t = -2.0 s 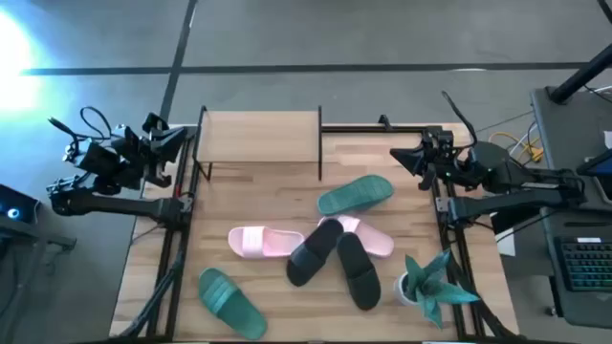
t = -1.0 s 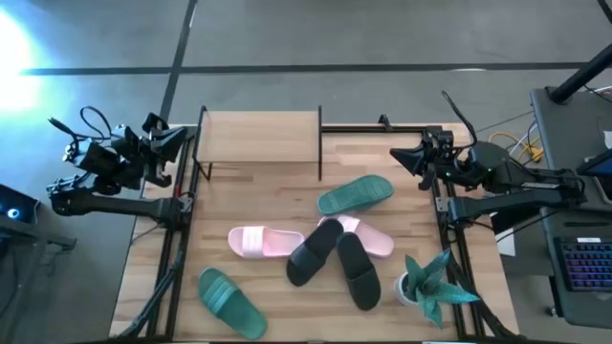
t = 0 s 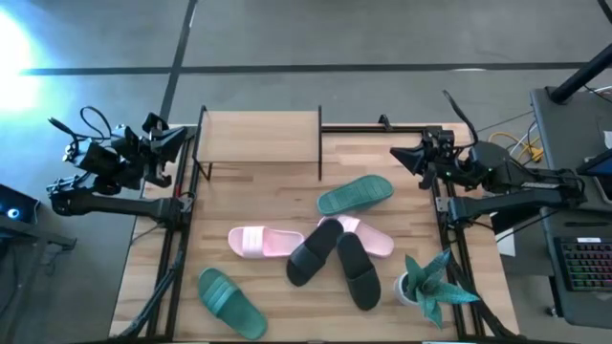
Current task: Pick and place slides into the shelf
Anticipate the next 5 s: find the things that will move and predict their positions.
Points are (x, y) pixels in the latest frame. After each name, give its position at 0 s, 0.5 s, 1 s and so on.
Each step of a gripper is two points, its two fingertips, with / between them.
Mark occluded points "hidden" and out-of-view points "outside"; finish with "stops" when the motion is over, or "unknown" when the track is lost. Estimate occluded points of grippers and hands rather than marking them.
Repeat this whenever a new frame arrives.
green slide sandal: (355, 195) (355, 195) (355, 195) (354, 195) (353, 194) (352, 193) (350, 193) (349, 193) (346, 193) (360, 171) (380, 160)
robot's left gripper: (200, 133)/(200, 133) (181, 122)/(181, 122) (220, 144)/(220, 144) (232, 157)/(232, 157) stops
robot's right gripper: (389, 150)/(389, 150) (364, 150)/(364, 150) (354, 164)/(362, 162) (390, 187)/(402, 188) (385, 196)/(394, 202) (379, 195)/(387, 201) (376, 190)/(383, 196) (377, 183)/(382, 190) (370, 180)/(375, 186) (372, 160)/(374, 160) (385, 131)/(387, 129)

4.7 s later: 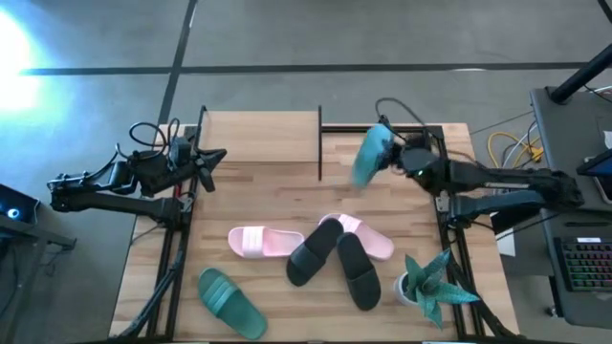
green slide sandal: (371, 156) (386, 163) (399, 171) (398, 178) (397, 186) (395, 190) (390, 186) (379, 174) (353, 134) (312, 121) (271, 117)
robot's left gripper: (232, 154)/(232, 154) (237, 156)/(237, 156) (239, 153)/(239, 153) (239, 153)/(239, 153) (243, 155)/(243, 155) (243, 156)/(243, 156) (243, 156)/(243, 156) (242, 156)/(242, 156) (225, 146)/(225, 146) (220, 143)/(220, 143) (215, 145)/(215, 145)
robot's right gripper: (384, 139)/(386, 138) (382, 148)/(384, 146) (374, 168)/(377, 164) (360, 186)/(368, 177) (383, 194)/(392, 192) (387, 191)/(397, 191) (378, 185)/(383, 186) (371, 170)/(371, 170) (359, 121)/(359, 122) (295, 99)/(295, 99) (263, 108)/(263, 108)

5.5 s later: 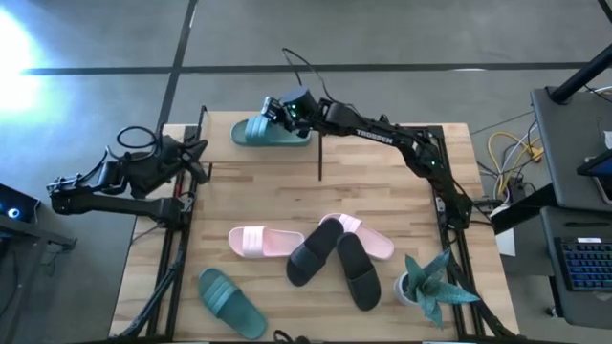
robot's left gripper: (212, 143)/(212, 143) (234, 157)/(234, 157) (243, 147)/(243, 147) (248, 145)/(248, 145) (246, 135)/(246, 135) (256, 130)/(256, 130) (245, 129)/(245, 129) (225, 177)/(225, 177) (238, 202)/(238, 202) (253, 243)/(253, 243) (238, 271)/(238, 271)
robot's right gripper: (266, 116)/(271, 119) (296, 110)/(299, 109) (307, 105)/(307, 105) (306, 111)/(306, 111) (294, 136)/(294, 136) (290, 141)/(290, 141) (297, 128)/(297, 128) (297, 149)/(297, 149) (293, 161)/(293, 161) (335, 155)/(335, 155) (345, 163)/(345, 163)

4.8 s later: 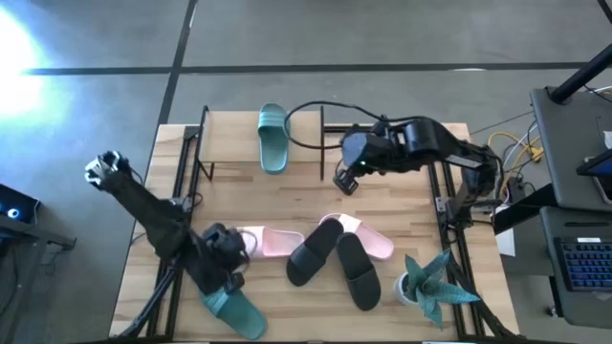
green slide sandal: (231, 303) (232, 303) (233, 302) (236, 293) (244, 249) (252, 206) (230, 147) (235, 128) (240, 130) (240, 122) (248, 115)
robot's left gripper: (247, 260)/(247, 260) (228, 287)/(228, 287) (221, 300)/(229, 308) (215, 291)/(224, 299) (229, 284)/(229, 284) (257, 214)/(257, 214) (225, 129)/(225, 129) (228, 107)/(228, 107) (237, 111)/(237, 111) (233, 97)/(233, 97) (242, 92)/(242, 92)
robot's right gripper: (345, 158)/(345, 158) (346, 170)/(346, 170) (351, 182)/(351, 182) (351, 182)/(351, 182) (351, 171)/(351, 171) (374, 140)/(374, 140) (386, 133)/(386, 133) stops

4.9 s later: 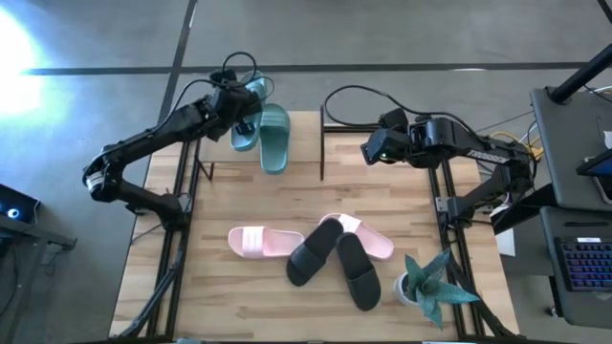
green slide sandal: (249, 112) (244, 127) (246, 132) (244, 134) (244, 136) (237, 137) (237, 137) (238, 137) (244, 140) stops
robot's left gripper: (242, 91)/(242, 91) (241, 107)/(241, 107) (235, 114)/(235, 114) (236, 118)/(236, 118) (228, 117)/(231, 126) (225, 102)/(232, 111) (217, 112)/(225, 119) (220, 116)/(228, 123) (227, 121)/(234, 127) (212, 114)/(220, 120) (257, 177)/(260, 181)
robot's right gripper: (384, 132)/(384, 132) (385, 130)/(385, 130) (387, 131)/(387, 131) (388, 130)/(388, 130) (388, 130)/(388, 130) (388, 130)/(388, 130) (386, 135)/(386, 135) (386, 135)/(386, 135) (386, 135)/(386, 135) (386, 137)/(386, 137) (381, 149)/(381, 149)

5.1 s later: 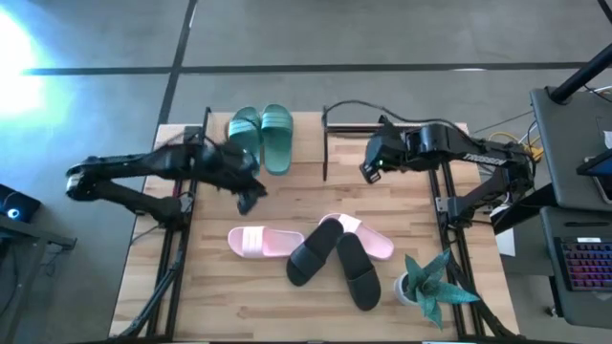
pink slide sandal: (266, 242) (266, 242) (266, 242) (266, 242) (266, 242) (266, 242) (261, 239) (251, 236) (241, 229) (232, 219) (223, 209)
robot's left gripper: (264, 188)/(265, 191) (250, 210)/(253, 214) (223, 238)/(229, 243) (218, 255)/(224, 259) (234, 249)/(236, 250) (250, 239)/(262, 245) (247, 237)/(258, 243) (236, 236)/(243, 241) (232, 228)/(232, 228) (216, 202)/(216, 202) (222, 191)/(222, 191)
robot's right gripper: (379, 156)/(379, 156) (382, 186)/(382, 186) (331, 227)/(331, 227) (311, 242)/(311, 242) (311, 222)/(311, 222) (330, 202)/(330, 202) (354, 191)/(354, 191) (351, 198)/(351, 198) (352, 198)/(352, 198) (351, 191)/(351, 191) (348, 181)/(348, 181)

